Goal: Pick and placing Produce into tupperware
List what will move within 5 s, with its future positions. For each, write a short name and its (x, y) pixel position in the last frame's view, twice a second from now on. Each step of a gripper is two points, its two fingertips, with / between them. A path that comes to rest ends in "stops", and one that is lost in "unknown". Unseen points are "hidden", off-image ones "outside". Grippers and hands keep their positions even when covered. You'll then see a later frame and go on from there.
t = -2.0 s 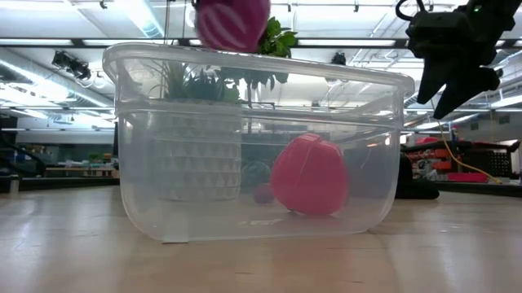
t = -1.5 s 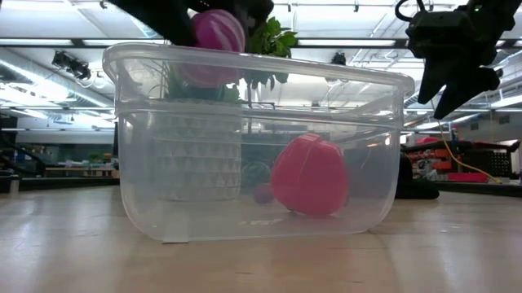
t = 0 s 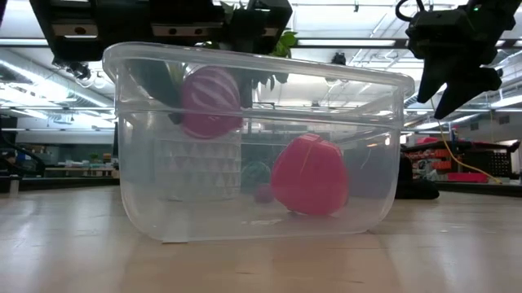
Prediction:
purple striped onion: (211, 103) (219, 131) (227, 160) (233, 182) stops
robot's left gripper: (245, 104)/(181, 112) (254, 109)/(197, 122) (300, 1)/(295, 2) outside (181, 3)/outside (173, 13)/outside (169, 28)/(170, 15) (174, 50)/(175, 40) (172, 54)/(172, 44) stops
robot's right gripper: (420, 103)/(438, 118) (424, 103)/(441, 119) (419, 102)/(434, 119) (423, 105)/(430, 118) (406, 96)/(411, 110) (397, 93)/(402, 105) (369, 82)/(384, 103) (309, 116)/(332, 137) (277, 138)/(301, 151) (273, 142)/(299, 154) (266, 144)/(295, 161)

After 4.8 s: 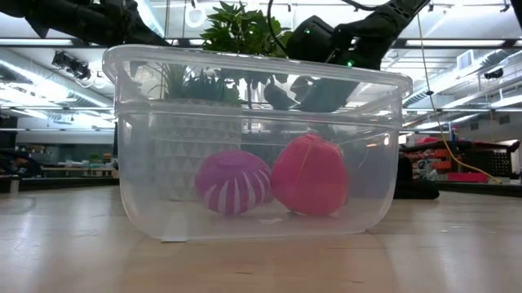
green toy watermelon: hidden hidden hidden hidden hidden hidden hidden hidden hidden (258, 151) (279, 91)
robot's left gripper: (170, 58)/(171, 48) (170, 61)/(171, 50) (169, 63)/(170, 53) (169, 63)/(170, 53) (168, 64)/(170, 54) (168, 64)/(170, 54) (168, 64)/(169, 54) stops
robot's right gripper: (268, 144)/(295, 160) (259, 139)/(290, 160) (249, 146)/(279, 170) (243, 152)/(275, 174) (243, 154)/(274, 178) (243, 155)/(274, 179) (222, 166)/(255, 186) (229, 171)/(254, 185) (229, 169)/(254, 182) (254, 153)/(279, 162) (286, 146)/(312, 150)

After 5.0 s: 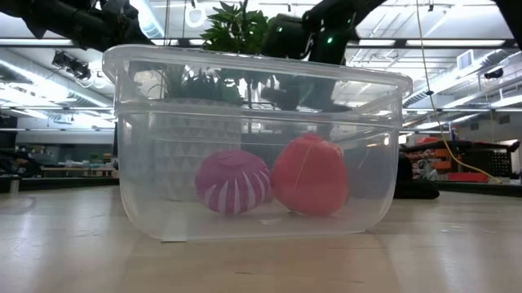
green toy watermelon: (279, 91) hidden hidden hidden hidden hidden (220, 7) (215, 23) (210, 40) (209, 42) (205, 33)
robot's left gripper: (167, 67)/(168, 58) (167, 66)/(168, 57) (167, 66)/(168, 57) (167, 65)/(169, 56) (171, 54)/(172, 44) (171, 54)/(172, 44) (171, 56)/(171, 47) stops
robot's right gripper: (286, 146)/(312, 150) (304, 62)/(330, 79) outside outside outside outside/(232, 1) outside/(222, 42) (236, 33)/(228, 75) (235, 54)/(226, 92) (254, 26)/(231, 80) (246, 24)/(225, 78)

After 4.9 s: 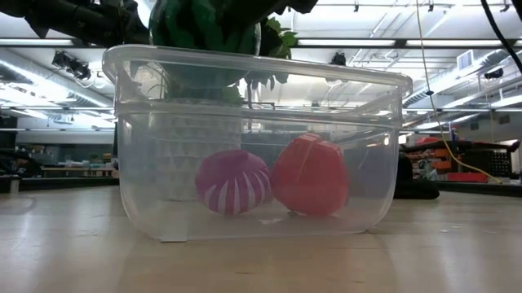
green toy watermelon: (205, 33) (205, 33) (210, 51) (215, 78) (209, 107) (199, 135) (190, 164) (188, 169) stops
robot's right gripper: (246, 24)/(225, 77) (247, 24)/(225, 77) (243, 32)/(224, 81) (258, 78)/(241, 119) (248, 65)/(229, 115) (300, 45)/(291, 74) (352, 111)/(377, 128) (316, 149)/(358, 169) (318, 165)/(361, 182) (315, 169)/(358, 187) (309, 180)/(349, 197)

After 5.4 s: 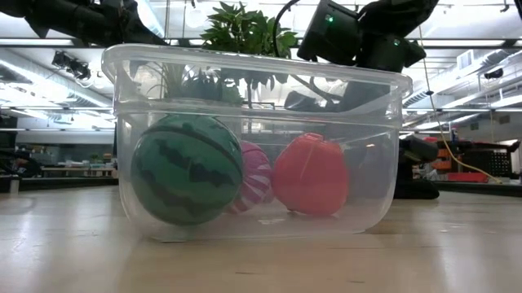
pink toy peach: hidden hidden hidden hidden hidden hidden hidden (282, 49) (307, 61) (332, 73) (340, 122)
robot's right gripper: (309, 185)/(348, 201) (310, 185)/(338, 198) (302, 180)/(329, 193) (302, 179)/(328, 192) (302, 178)/(322, 189) (296, 174)/(314, 185) (281, 114)/(298, 124) outside/(318, 20) (333, 13)/(352, 45) (334, 50)/(355, 79) (321, 41)/(352, 83)

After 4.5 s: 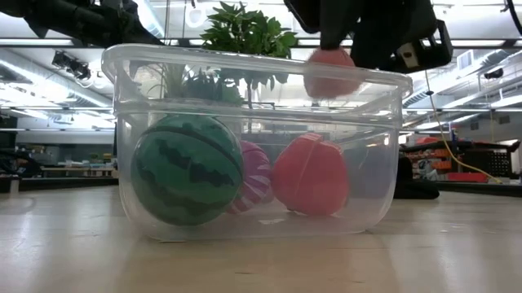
pink toy peach: (332, 73) (340, 122) (348, 171) (352, 200) stops
robot's right gripper: (334, 50)/(355, 79) (321, 41)/(352, 83) (309, 68)/(339, 87) (317, 116)/(346, 127) (320, 156)/(359, 168) (319, 170)/(357, 181) (320, 186)/(357, 194) (319, 191)/(354, 199) (322, 191)/(345, 197) (306, 185)/(327, 192) (277, 122)/(294, 132)

